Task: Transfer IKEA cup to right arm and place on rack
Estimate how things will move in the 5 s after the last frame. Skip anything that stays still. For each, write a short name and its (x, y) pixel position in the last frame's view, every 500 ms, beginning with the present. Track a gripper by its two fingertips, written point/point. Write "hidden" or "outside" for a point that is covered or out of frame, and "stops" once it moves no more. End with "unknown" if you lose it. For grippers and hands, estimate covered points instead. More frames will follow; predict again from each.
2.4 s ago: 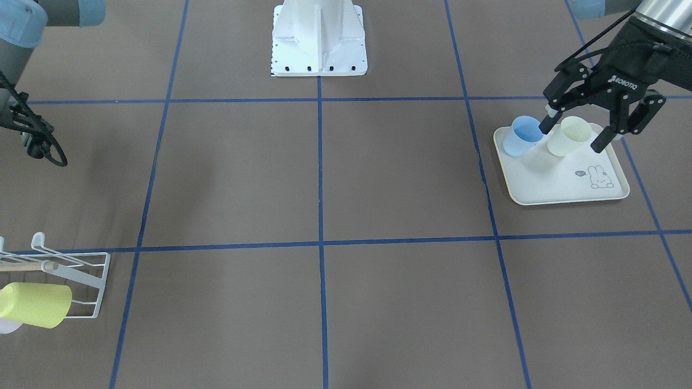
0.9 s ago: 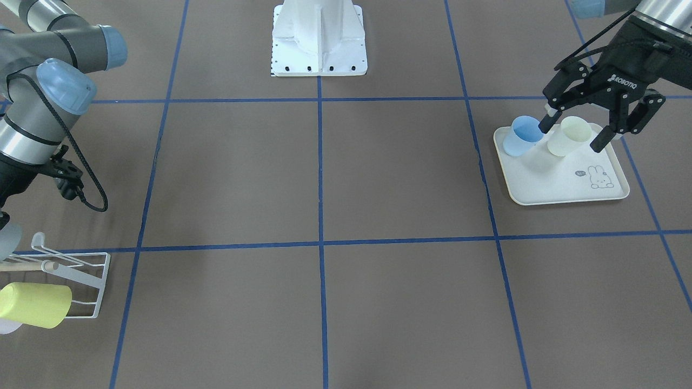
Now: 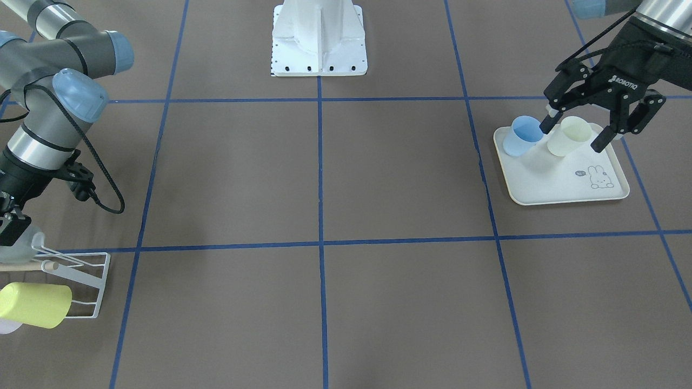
cream white cup: (569, 136) (569, 136) (569, 136) (569, 136) (569, 136) (569, 136) (569, 136) (569, 136) (569, 135) (570, 134) (609, 141)
robot's left gripper: (592, 149)/(544, 132) (592, 149)/(545, 132) (594, 150)/(547, 133) (611, 151)/(563, 135) (630, 146)/(584, 135) (635, 140)/(594, 130) (610, 148)/(575, 138) (605, 146)/(578, 139) (590, 142)/(581, 139) (587, 137)/(586, 136) (641, 143)/(640, 143)
robot's right gripper: outside outside outside (86, 189)/(54, 217) (174, 148)/(127, 175) (215, 127)/(170, 153) (218, 125)/(173, 152) (218, 126)/(174, 152) (218, 126)/(174, 152) (222, 124)/(179, 151) (259, 120)/(223, 151)

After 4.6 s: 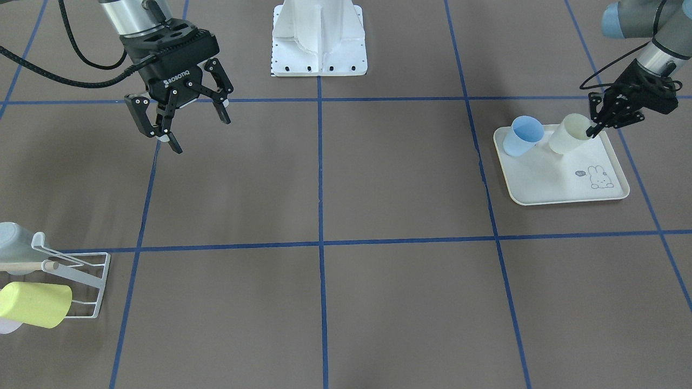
cream white cup: (570, 134) (614, 142) (556, 111) (482, 78) (415, 64) (356, 53) (342, 59) (328, 66) (326, 68) (325, 69) (313, 80)
robot's left gripper: (590, 136)/(589, 136) (649, 146)/(647, 145) (648, 137)/(647, 136) (499, 84)/(498, 83) (424, 68)/(423, 67) (381, 65)/(380, 64) (358, 69)/(357, 68) (353, 77)/(352, 76) (352, 78)/(351, 77) (352, 78)/(351, 77) (362, 80)/(346, 66)
robot's right gripper: (225, 124)/(181, 150) (265, 120)/(230, 151) (300, 105)/(275, 140) (317, 90)/(296, 125) (328, 75)/(309, 110) (330, 68)/(312, 104) (330, 67)/(312, 102) (330, 67)/(312, 102) (329, 67)/(312, 102) (329, 73)/(317, 99) (326, 78)/(313, 103)

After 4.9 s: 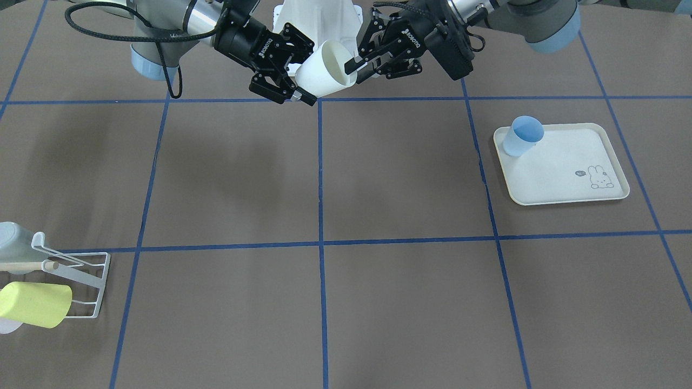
cream white cup: (324, 69) (286, 104) (248, 139) (163, 175) (18, 213) (18, 220) (21, 225) (25, 229) (30, 231) (39, 235) (50, 240)
robot's left gripper: (354, 76)/(349, 72) (399, 98)/(368, 70) (497, 146)/(456, 123) (594, 161)/(546, 140) (603, 159)/(553, 138) stops
robot's right gripper: (328, 75)/(315, 100) (307, 102)/(291, 126) (240, 149)/(223, 170) (104, 193)/(91, 213) outside outside outside outside outside outside/(5, 247) outside/(10, 247)

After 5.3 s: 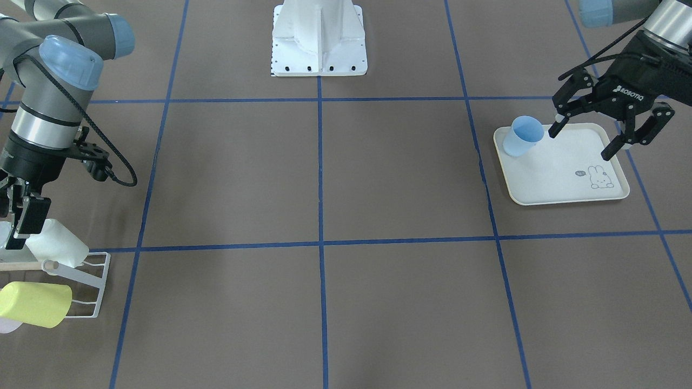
light blue cup: (523, 135) (523, 135) (523, 135) (523, 135) (523, 135) (523, 135) (523, 135) (523, 135) (548, 138) (541, 132) (489, 113)
robot's left gripper: (602, 157)/(552, 136) (611, 155)/(562, 136) (626, 159)/(575, 144) (613, 151)/(567, 138) (574, 147)/(536, 137) (569, 153)/(534, 143) (566, 143)/(533, 131) (548, 139)/(530, 133) (551, 138)/(550, 137) (596, 144)/(595, 143) (552, 138)/(552, 138)
robot's right gripper: outside/(14, 248) (37, 214)/(37, 239) (122, 180)/(87, 202) (212, 137)/(167, 160) (247, 111)/(205, 136) (248, 112)/(206, 137) (248, 113)/(207, 138) (249, 111)/(208, 136) (251, 109)/(210, 135) (278, 108)/(244, 138) (308, 108)/(283, 143)

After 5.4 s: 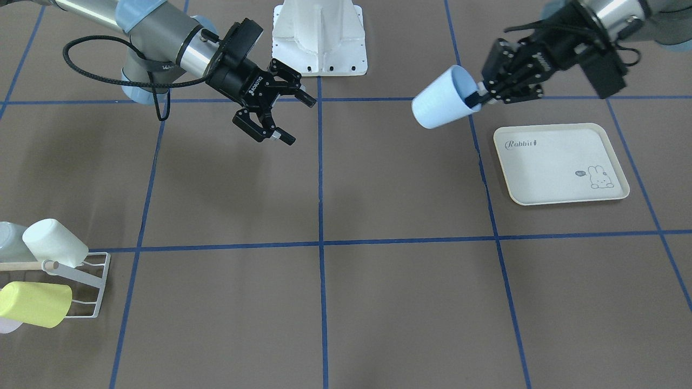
light blue cup: (446, 97) (387, 89) (329, 80) (325, 88) (321, 95) (319, 97) (262, 113) (166, 143) (70, 173) hidden hidden
robot's left gripper: (467, 106)/(467, 106) (373, 76)/(372, 75) (351, 91)/(350, 90) (347, 104)/(346, 103) (342, 108)/(341, 107) (341, 107)/(339, 106) (358, 116)/(339, 99) (441, 162)/(406, 140) (599, 191)/(552, 172) (659, 188)/(607, 169) (659, 187)/(607, 168)
robot's right gripper: (313, 105)/(294, 140) (318, 100)/(300, 134) (320, 96)/(303, 130) (322, 94)/(305, 128) (323, 92)/(306, 126) (324, 97)/(311, 123) (314, 110)/(301, 133) (256, 161)/(238, 181) (93, 177)/(69, 196) outside outside

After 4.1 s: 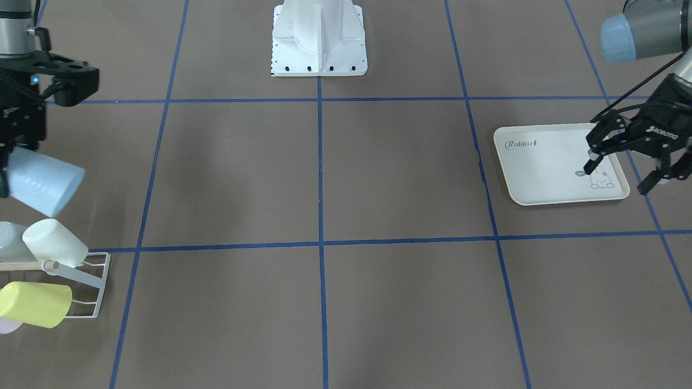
robot's left gripper: (633, 191)/(583, 172) (660, 188)/(608, 169) stops
robot's right gripper: (33, 175)/(9, 195) outside outside outside outside outside outside outside outside outside outside

